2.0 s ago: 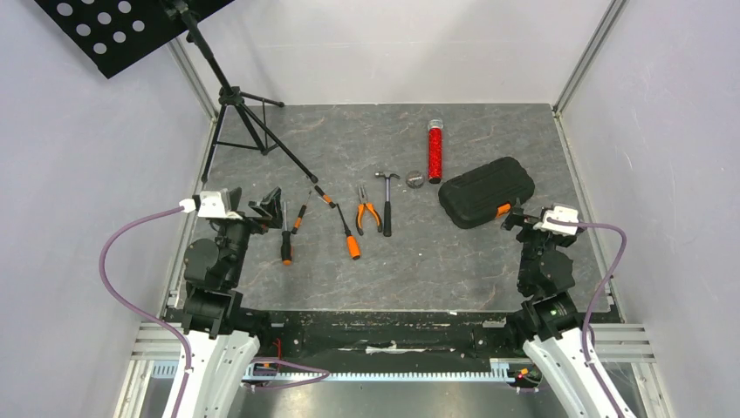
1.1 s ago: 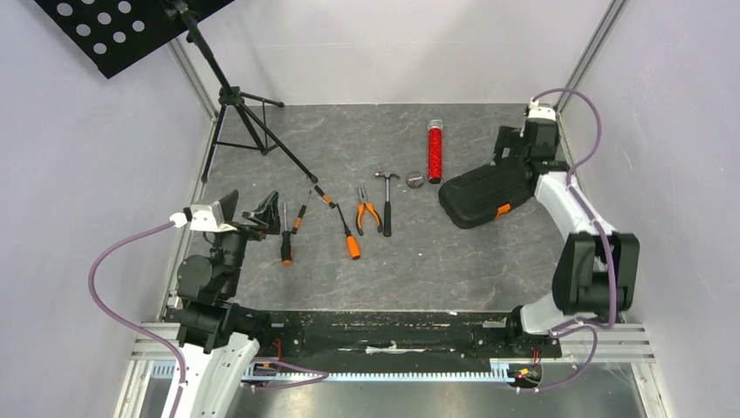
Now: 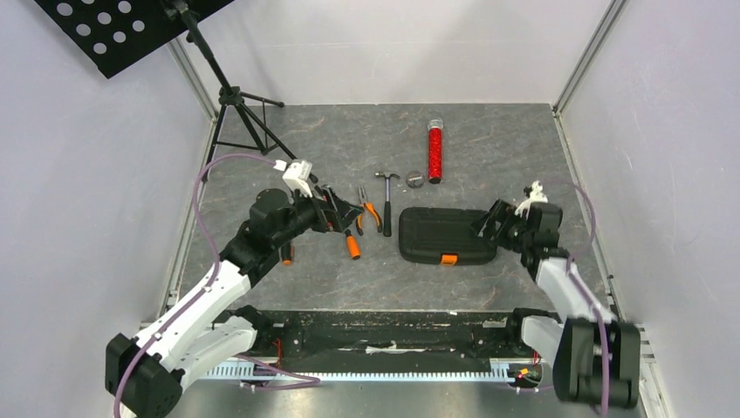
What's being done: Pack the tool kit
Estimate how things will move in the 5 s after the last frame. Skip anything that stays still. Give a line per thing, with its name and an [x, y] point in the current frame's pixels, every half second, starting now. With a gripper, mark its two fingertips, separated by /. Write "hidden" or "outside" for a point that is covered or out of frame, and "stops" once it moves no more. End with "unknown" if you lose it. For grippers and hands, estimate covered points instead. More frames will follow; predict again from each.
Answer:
robot's left gripper: [340, 206]/[362, 208] [383, 245]/[404, 249] [405, 264]/[427, 266] [418, 249]/[440, 248] [412, 219]/[434, 216] [400, 233]/[418, 226] [408, 233]/[424, 224] [410, 235]/[426, 225] [416, 241]/[431, 230] stops
robot's right gripper: [473, 224]/[495, 233] [471, 200]/[498, 203] [434, 212]/[457, 208] [449, 235]/[473, 232] [449, 240]/[472, 239] [453, 237]/[472, 238] [460, 236]/[472, 238] [465, 237]/[474, 240] stops

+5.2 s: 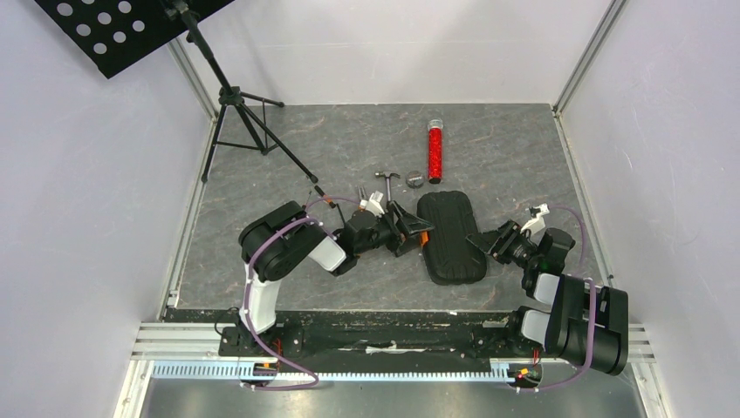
robot's left gripper: [422, 242]/[433, 227] [422, 248]/[433, 237] [422, 244]/[428, 237] [419, 244]/[430, 231] [414, 247]/[427, 233] [416, 243]/[429, 231] [425, 222]/[438, 211] [422, 212]/[436, 201] [415, 212]/[430, 202] [404, 226]/[419, 216] [404, 230]/[421, 220]
robot's right gripper: [470, 238]/[477, 243] [470, 239]/[477, 243] [470, 239]/[477, 243] [473, 239]/[479, 245] [478, 236]/[484, 241] [477, 224]/[484, 226] [480, 225]/[499, 228] [473, 220]/[495, 219] [468, 220]/[483, 218] [464, 218]/[475, 217] [471, 222]/[477, 224]

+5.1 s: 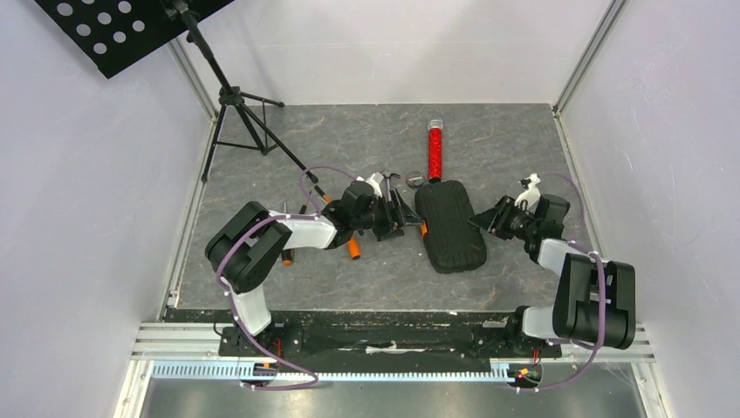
black tool case with orange latch: [451, 226] [454, 226] [456, 226] [456, 226] [457, 227] [458, 219] [461, 207] stops
robot's left gripper: [405, 232]/[422, 222] [408, 234]/[426, 222] [424, 239]/[439, 225] [430, 232]/[439, 218] [428, 230]/[435, 221] [429, 220]/[429, 220] [420, 229]/[430, 220] [429, 181]/[453, 182] [418, 207]/[440, 212] [418, 211]/[436, 215] [419, 229]/[435, 230]
robot's right gripper: [472, 222]/[477, 225] [479, 224]/[482, 228] [479, 224]/[482, 228] [479, 224]/[482, 228] [480, 224]/[483, 227] [489, 228]/[493, 231] [495, 235]/[497, 236] [487, 231]/[502, 240] [478, 218]/[489, 228] [484, 218]/[490, 224] [483, 216]/[491, 222]

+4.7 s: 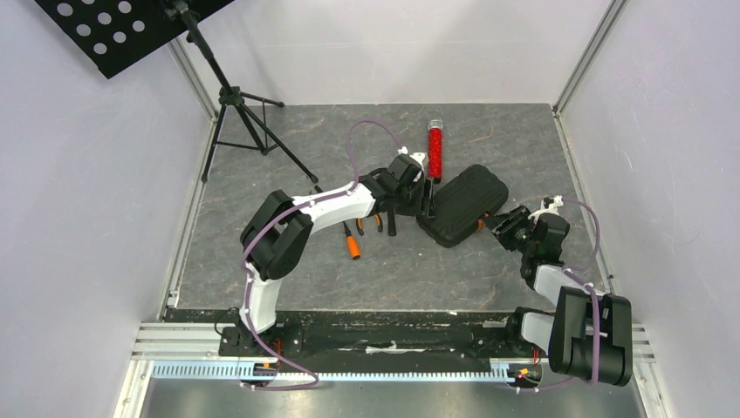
robot's left gripper: [418, 214]/[435, 216] [418, 254]/[434, 257] [423, 192]/[451, 194] [422, 205]/[442, 208] [426, 206]/[440, 207] [426, 207]/[440, 207] [426, 208]/[439, 208] stops
robot's right gripper: [484, 218]/[489, 224] [484, 215]/[491, 219] [482, 209]/[489, 211] [482, 209]/[488, 210] [503, 234]/[504, 235] [486, 225]/[495, 231] [484, 216]/[488, 221] [486, 217]/[489, 222] [485, 212]/[487, 217] [483, 211]/[486, 216] [482, 208]/[482, 208]

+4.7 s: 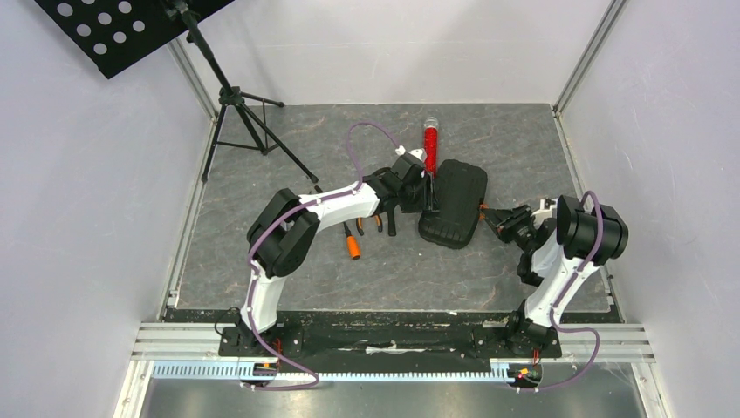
black tool case with orange latch: [452, 204] [453, 206] [491, 192] [481, 197] [482, 204] [482, 211] [481, 214] [480, 216] stops
robot's left gripper: [426, 211]/[439, 210] [423, 216]/[438, 215] [415, 231]/[435, 227] [387, 214]/[409, 210] [370, 213]/[393, 210] [354, 226]/[378, 224] [356, 231]/[379, 229] [398, 234]/[414, 234] [421, 236]/[424, 236] [417, 240]/[420, 240] [415, 240]/[417, 240]
robot's right gripper: [481, 209]/[482, 212] [486, 199]/[486, 199] [510, 165]/[510, 165] [491, 175]/[491, 175] [478, 191]/[478, 191] [449, 222]/[452, 219] [434, 225]/[455, 206] [450, 226]/[478, 219] [439, 238]/[460, 235] [434, 241]/[448, 238] [429, 250]/[434, 247]

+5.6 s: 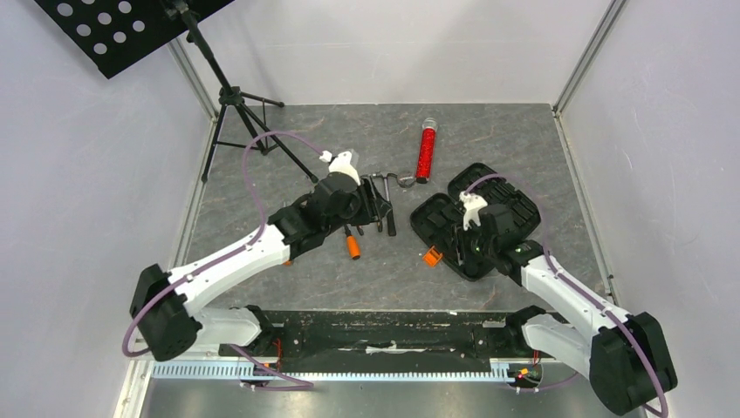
black tool case with orange latch: [475, 222] [470, 227] [470, 227] [474, 226] [464, 227] [457, 230] stops
small orange and black screwdriver: hidden [299, 216] [299, 216] hidden hidden hidden hidden [300, 216] [302, 217] [316, 221] [333, 223]
robot's left gripper: [376, 207]/[390, 206] [377, 232]/[391, 231] [407, 235]/[421, 235] [418, 230]/[427, 230] [408, 219]/[417, 218] [399, 219]/[411, 218] [329, 198]/[351, 193] [293, 211]/[308, 208] [302, 214]/[307, 213] [307, 220]/[309, 219] [364, 223]/[365, 223]
robot's right gripper: [448, 252]/[455, 250] [435, 256]/[439, 255] [464, 228]/[486, 226] [471, 240]/[484, 239] [462, 243]/[471, 243] [453, 252]/[466, 251] [451, 234]/[472, 230] [442, 238]/[463, 233] [441, 237]/[462, 232] [441, 237]/[461, 230] [420, 227]/[436, 222]

